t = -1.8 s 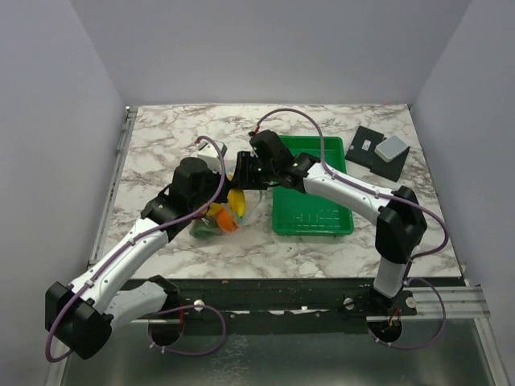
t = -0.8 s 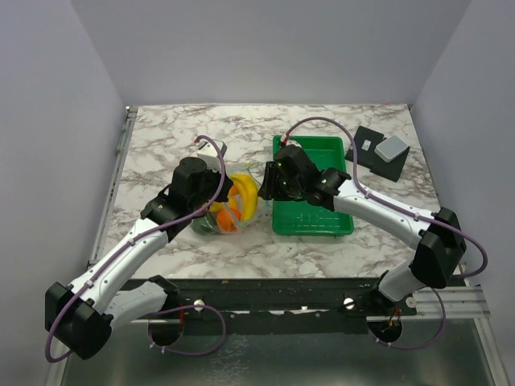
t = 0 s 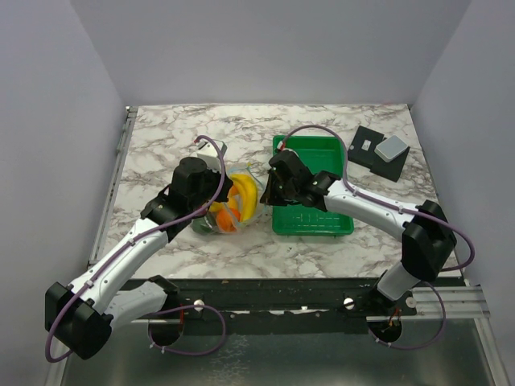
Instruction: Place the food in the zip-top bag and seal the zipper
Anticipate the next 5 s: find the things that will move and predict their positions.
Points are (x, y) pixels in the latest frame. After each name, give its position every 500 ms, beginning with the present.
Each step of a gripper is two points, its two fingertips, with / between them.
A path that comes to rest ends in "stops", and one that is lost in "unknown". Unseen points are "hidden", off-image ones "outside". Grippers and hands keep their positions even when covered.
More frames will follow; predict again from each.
clear zip-top bag with fruit: (231, 204) (239, 194) (253, 191) (252, 198) (249, 202) (248, 207) (248, 213) (249, 215) stops
yellow banana bunch: (245, 196) (244, 187) (251, 187) (247, 195) (243, 200) (241, 202) (240, 206) (241, 208) (244, 209) stops
robot's left gripper: (233, 182)/(233, 182) (236, 178)/(236, 178) (245, 173)/(245, 173) (248, 179)/(248, 179) (254, 183)/(254, 183) (253, 182)/(253, 182) (251, 189)/(251, 189) (250, 188)/(250, 188) (249, 192)/(249, 192) stops
robot's right gripper: (263, 200)/(263, 200) (258, 183)/(258, 183) (256, 178)/(256, 178) (250, 187)/(250, 187) (246, 197)/(246, 197) (248, 194)/(248, 194) (248, 197)/(248, 197) (247, 195)/(249, 194) (256, 185)/(263, 183) (271, 190)/(280, 181) (285, 188)/(294, 173)

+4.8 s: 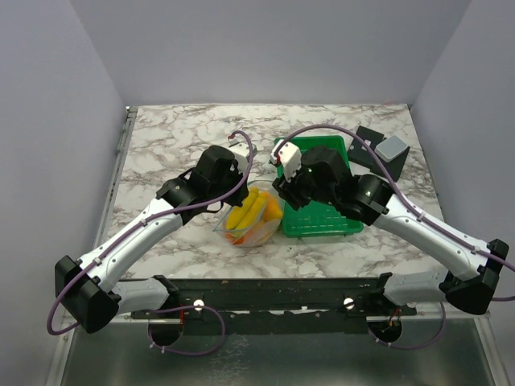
clear zip-top bag with fruit: (251, 216) (251, 216) (252, 216) (252, 216) (252, 217) (251, 215) (263, 214) (261, 219) (260, 222) (260, 226) (257, 223)
yellow banana bunch: (246, 210) (247, 211) (247, 211) (248, 212) (249, 213) (249, 210) (256, 210) (253, 216) (249, 220) (246, 224) (245, 223)
robot's left gripper: (249, 193)/(249, 193) (248, 193)/(248, 193) (248, 195)/(248, 195) (249, 196)/(249, 196) (250, 196)/(250, 196) (247, 191)/(250, 193) (235, 168)/(254, 180) (243, 162)/(263, 181) (257, 174)/(271, 196) (261, 182)/(272, 202) (262, 195)/(262, 196)
robot's right gripper: (280, 192)/(289, 180) (289, 181)/(295, 165) (286, 197)/(287, 180) (280, 199)/(279, 183) (279, 192)/(279, 189) (279, 187)/(279, 187) (275, 184)/(275, 184) (269, 190)/(269, 190) (264, 191)/(264, 191) stops

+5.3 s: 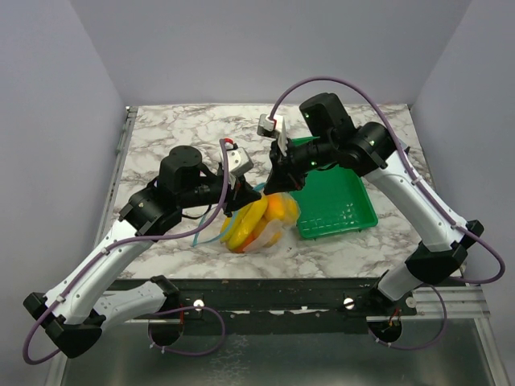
clear zip-top bag with fruit: (255, 222) (256, 226) (257, 230) (258, 232) (259, 233) (262, 233) (264, 232) (264, 234) stops
yellow banana bunch: (244, 222) (244, 226) (245, 229) (245, 231) (246, 231) (248, 231) (250, 230) (249, 232) stops
robot's left gripper: (262, 196)/(262, 196) (263, 201)/(263, 201) (266, 208)/(266, 208) (266, 208)/(266, 208) (266, 207)/(266, 207) (265, 203)/(267, 211) (264, 189)/(270, 206) (269, 190)/(272, 202) (270, 196)/(272, 201) stops
robot's right gripper: (264, 190)/(264, 190) (271, 209)/(270, 194) (270, 208)/(269, 197) (270, 209)/(269, 200) (269, 204)/(269, 204) (269, 205)/(269, 205) (267, 208)/(267, 208) (264, 208)/(264, 208) stops

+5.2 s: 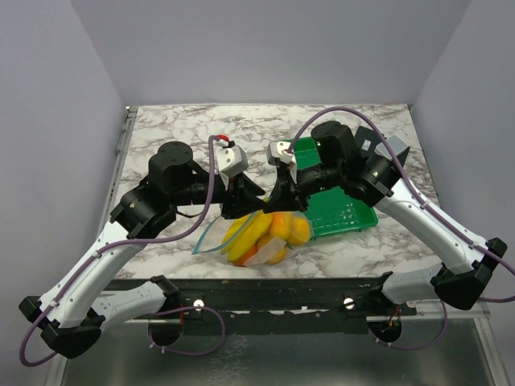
clear zip-top bag with fruit: (261, 236) (262, 236) (262, 237) (262, 237) (262, 233) (263, 228) (274, 219) (282, 205) (291, 191) (297, 178) (302, 167)
yellow banana bunch: (247, 234) (247, 234) (247, 236) (247, 236) (247, 230) (249, 225) (259, 216) (267, 200) (278, 188) (287, 174) (294, 163)
robot's left gripper: (266, 193)/(269, 204) (265, 191)/(269, 204) (268, 192)/(271, 202) (270, 198)/(271, 200) (271, 198)/(271, 198) (270, 195)/(270, 195) (269, 195)/(269, 195) (266, 194)/(266, 194) (263, 193)/(263, 193) (259, 198)/(259, 198) (256, 197)/(256, 197)
robot's right gripper: (263, 210)/(263, 210) (263, 211)/(263, 211) (263, 212)/(263, 212) (263, 212)/(263, 212) (264, 208)/(264, 208) (267, 201)/(267, 201) (277, 188)/(277, 188) (285, 167)/(285, 167) (295, 147)/(295, 147) (315, 125)/(315, 125) (322, 119)/(322, 119)

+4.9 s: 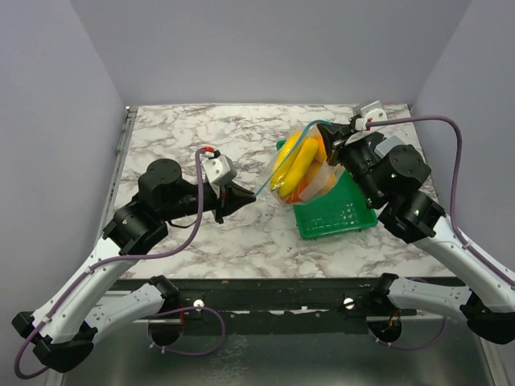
clear zip-top bag with fruit: (302, 167) (304, 160) (301, 163) (291, 182) (279, 200) (268, 216) (266, 217) (267, 215) (259, 209) (241, 197) (223, 183)
yellow banana bunch: (294, 163) (296, 151) (290, 151) (276, 171) (263, 191) (251, 209) (249, 213) (250, 212) (244, 210) (231, 201) (215, 189)
robot's left gripper: (256, 198)/(256, 198) (252, 196)/(256, 203) (246, 183)/(256, 195) (247, 166)/(262, 186) (247, 160)/(267, 188) (255, 175)/(271, 204) (258, 183)/(269, 204) (266, 193)/(266, 193) (262, 191)/(262, 191) (244, 176)/(244, 176) (221, 153)/(221, 153)
robot's right gripper: (323, 119)/(323, 119) (325, 116)/(325, 116) (316, 128)/(316, 128) (296, 146)/(296, 146) (276, 177)/(276, 177) (270, 186)/(270, 186) (268, 188)/(268, 188) (265, 188)/(265, 188) (266, 186)/(269, 177) (276, 179)/(286, 163) (282, 181)/(295, 166)

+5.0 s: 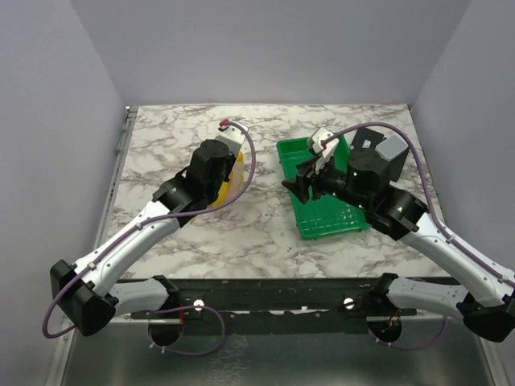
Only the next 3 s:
clear zip-top bag with fruit: (223, 183) (220, 169) (227, 178) (230, 186) (226, 192) (228, 200) (235, 209)
yellow banana bunch: (215, 189) (212, 172) (226, 185) (233, 199) (231, 211) (231, 217) (236, 222)
robot's left gripper: (222, 154)/(222, 154) (220, 153)/(220, 153) (242, 163)/(242, 163) (253, 185)/(253, 185) (247, 197)/(263, 203) (250, 188)/(277, 199) (240, 166)/(268, 175)
robot's right gripper: (282, 181)/(295, 166) (289, 184)/(302, 170) (293, 189)/(306, 174) (298, 186)/(315, 174) (301, 185)/(322, 175) (299, 187)/(325, 181) (307, 177)/(333, 175)

